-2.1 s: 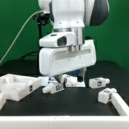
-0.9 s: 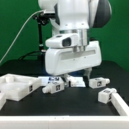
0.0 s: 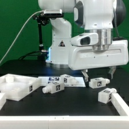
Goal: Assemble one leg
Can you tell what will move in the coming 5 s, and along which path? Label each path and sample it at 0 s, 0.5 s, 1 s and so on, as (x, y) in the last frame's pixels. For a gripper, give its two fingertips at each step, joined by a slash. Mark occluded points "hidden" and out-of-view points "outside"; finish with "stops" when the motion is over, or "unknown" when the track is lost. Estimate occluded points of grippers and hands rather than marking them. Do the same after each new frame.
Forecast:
white table leg with tags: (107, 96) (107, 96) (107, 96) (107, 96) (107, 95) (106, 94) (110, 87) (117, 86) (116, 88) stops
gripper: (91, 82)/(108, 79) (94, 80)/(113, 78) (97, 87)/(116, 87) (100, 92)/(119, 92) (97, 95)/(116, 95) (102, 95)/(111, 95) (110, 84)/(117, 84) (113, 86)/(121, 86) (113, 88)/(121, 88) (96, 72)/(114, 70) (86, 71)/(105, 69)

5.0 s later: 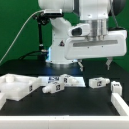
white square tabletop with corner sockets: (14, 86) (14, 86) (14, 86) (14, 86) (14, 86) (14, 86) (14, 86) (14, 86) (18, 81) (33, 74) (73, 89)
gripper: (86, 71)/(105, 69) (56, 76)/(73, 72) (47, 80)/(64, 75) (24, 78)/(39, 73) (11, 80)/(27, 75) outside/(5, 78) outside/(7, 88) outside/(4, 90) outside (11, 73)/(13, 72) (43, 90)/(45, 90)

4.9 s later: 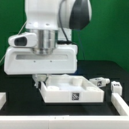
white square tabletop with corner sockets: (71, 89) (78, 93) (85, 98) (91, 104) (93, 105) stops
gripper: (39, 87)/(40, 87) (47, 92)/(49, 92) (49, 95)/(51, 95) (63, 102)/(64, 102) (63, 104)/(65, 104) (68, 90)/(85, 91) (82, 80)/(104, 80) (96, 77)/(116, 78) (99, 76)/(118, 78) (109, 81)/(128, 85) (107, 84)/(125, 88)

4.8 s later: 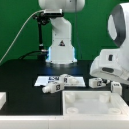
white table leg with tags: (116, 88) (116, 88) (116, 88) (116, 87) (113, 83) (104, 73) (103, 67) (102, 69) (107, 81) (112, 86) (117, 91)
gripper: (107, 83)/(125, 87) (107, 84)/(125, 88) (108, 87)/(126, 91) (109, 88)/(123, 92) (110, 83)/(118, 85) (101, 75)/(110, 77) (98, 67)/(108, 67) (99, 60)/(110, 59) (102, 79)/(113, 78) (107, 81)/(118, 80) (113, 86)/(124, 86)

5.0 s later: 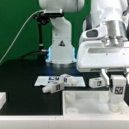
white table leg with tags: (117, 91) (117, 96) (117, 99) (116, 99) (115, 100) (115, 100) (115, 100) (116, 100) stops
gripper: (113, 86)/(124, 86) (113, 91)/(124, 91) (113, 95)/(123, 95) (106, 96)/(128, 95) (104, 93)/outside (107, 93)/(124, 93) (110, 92)/(121, 94) (112, 92)/(118, 96) (109, 92)/(120, 98) (104, 93)/(128, 97) (105, 94)/(127, 95)

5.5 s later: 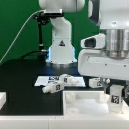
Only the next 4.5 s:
gripper: (111, 94)/(122, 96) (111, 94)/(116, 98) (109, 92)/(117, 100) (109, 91)/outside (102, 97)/(128, 96) (109, 96)/(121, 97) (112, 95)/(121, 99) (118, 95)/(119, 99) (118, 95)/(118, 99) (110, 93)/(125, 99)

